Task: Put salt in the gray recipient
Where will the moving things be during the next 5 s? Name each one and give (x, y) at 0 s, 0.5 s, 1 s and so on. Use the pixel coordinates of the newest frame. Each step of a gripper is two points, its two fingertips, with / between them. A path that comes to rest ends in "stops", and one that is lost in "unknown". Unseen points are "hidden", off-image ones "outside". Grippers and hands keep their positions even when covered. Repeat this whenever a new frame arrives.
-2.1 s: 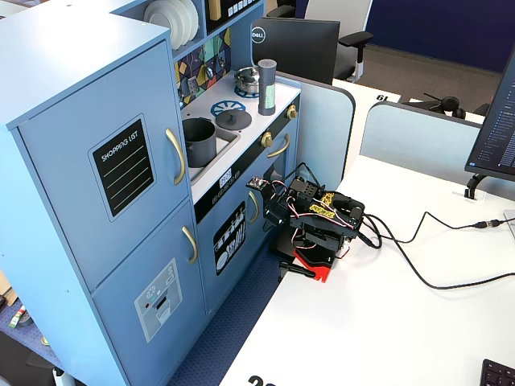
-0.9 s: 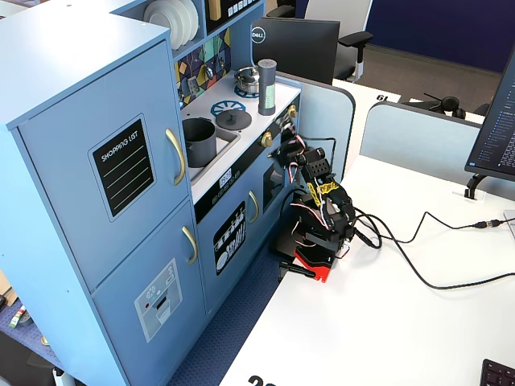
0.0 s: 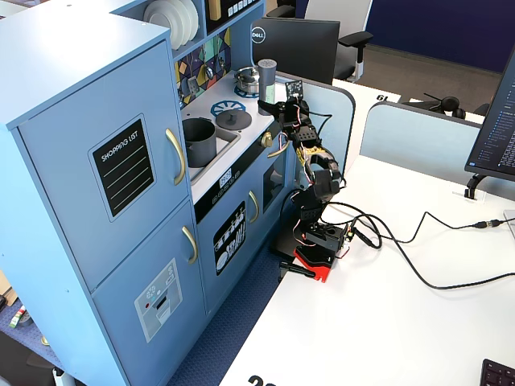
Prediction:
gray salt shaker: (267, 87) (267, 87) (261, 84) (255, 80) (249, 77) (202, 90) (185, 92) (185, 99) (176, 96) (174, 104) (178, 106)
black robot gripper: (257, 101)/(282, 103) (249, 93)/(277, 92) (245, 87)/(271, 88) (240, 80)/(265, 84) (235, 73)/(259, 80) (190, 80)/(200, 105) (187, 80)/(181, 108) (189, 94)/(180, 117) (179, 85)/(175, 111) (176, 92)/(175, 118) (180, 96)/(177, 121)

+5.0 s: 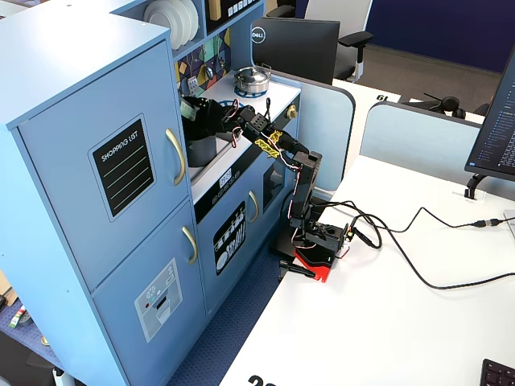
gray salt shaker: (178, 106) (177, 105) (241, 69) (263, 68) (268, 77) (268, 84) stops
black robot gripper: (180, 96)/(177, 121) (177, 88)/(177, 115) (230, 60)/(249, 74) (251, 63)/(273, 68) (255, 73)/(277, 76) (256, 83)/(277, 85) (252, 91)/(277, 90) (250, 110)/(275, 108) (260, 174)/(267, 176) (260, 227)/(264, 227) (265, 232)/(267, 232)

